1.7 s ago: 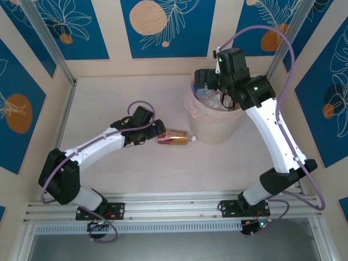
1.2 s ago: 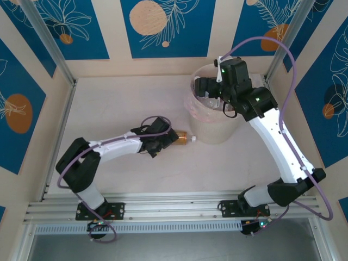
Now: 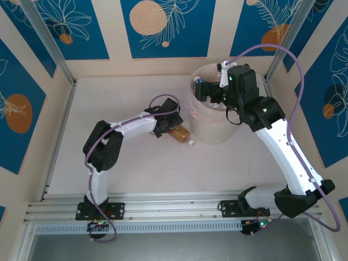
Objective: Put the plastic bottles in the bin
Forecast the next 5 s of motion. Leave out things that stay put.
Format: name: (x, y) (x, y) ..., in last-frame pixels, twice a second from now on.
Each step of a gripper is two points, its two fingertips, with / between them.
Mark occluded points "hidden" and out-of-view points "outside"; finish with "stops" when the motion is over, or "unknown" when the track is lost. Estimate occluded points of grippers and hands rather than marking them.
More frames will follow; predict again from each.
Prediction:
amber bottle with red label: (176, 132) (176, 132) (175, 132) (172, 134) (171, 127) (173, 114) (175, 102) (179, 100) (182, 98) (225, 73) (239, 75)
robot's left gripper: (162, 131)/(177, 121) (164, 131)/(177, 124) (164, 130)/(177, 124) (165, 129)/(175, 124) (155, 118)/(166, 114) (157, 103)/(168, 100) (167, 94)/(177, 91) (174, 93)/(182, 89) (171, 89)/(184, 83) (140, 76)/(155, 70) (143, 87)/(158, 80)
robot's right gripper: (199, 86)/(223, 84) (199, 86)/(223, 83) (199, 85)/(223, 83) (199, 88)/(222, 87) (191, 103)/(212, 101) (185, 112)/(203, 109) (173, 116)/(189, 112) (172, 111)/(184, 107) (174, 108)/(185, 105) (212, 82)/(228, 81) (229, 81)/(245, 81)

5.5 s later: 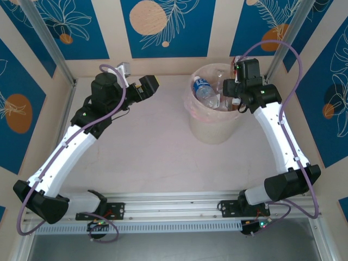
amber bottle with red label: (239, 80) (241, 85) (238, 88) (237, 89) (237, 90) (237, 91) (237, 91) (238, 91) (237, 91) (236, 90) (234, 88)
robot's left gripper: (141, 87)/(156, 80) (141, 88)/(156, 81) (144, 89)/(158, 82) (144, 89)/(159, 82) (144, 89)/(159, 82) (144, 90)/(159, 82) (131, 93)/(148, 86) (96, 112)/(118, 106) (85, 130)/(106, 123) (87, 129)/(108, 124) (92, 123)/(112, 120)
robot's right gripper: (230, 86)/(245, 85) (230, 92)/(247, 92) (231, 88)/(252, 88) (236, 78)/(253, 79) (235, 79)/(245, 80) (235, 81)/(245, 83) (232, 78)/(248, 79) (254, 121)/(273, 129) (251, 138)/(271, 150) (247, 132)/(266, 141) (241, 125)/(260, 131)

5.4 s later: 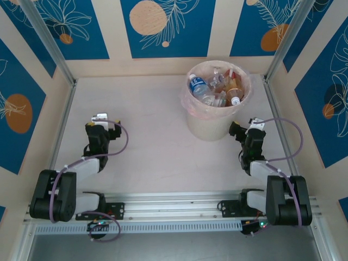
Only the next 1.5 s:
amber bottle with red label: (233, 87) (228, 84) (223, 81) (223, 81)
white bin with pink liner: (215, 99) (210, 96) (206, 93) (206, 93)
clear bottle with blue label: (201, 91) (196, 86) (191, 83) (191, 83)
clear plastic bottle: (216, 82) (211, 78) (207, 75) (207, 75)
robot's left gripper: (94, 123)/(114, 121) (100, 126)/(119, 126) (105, 125)/(124, 126) (106, 125)/(124, 126)
robot's right gripper: (237, 123)/(255, 128) (228, 122)/(246, 125) (224, 120)/(242, 122) (224, 120)/(242, 122)

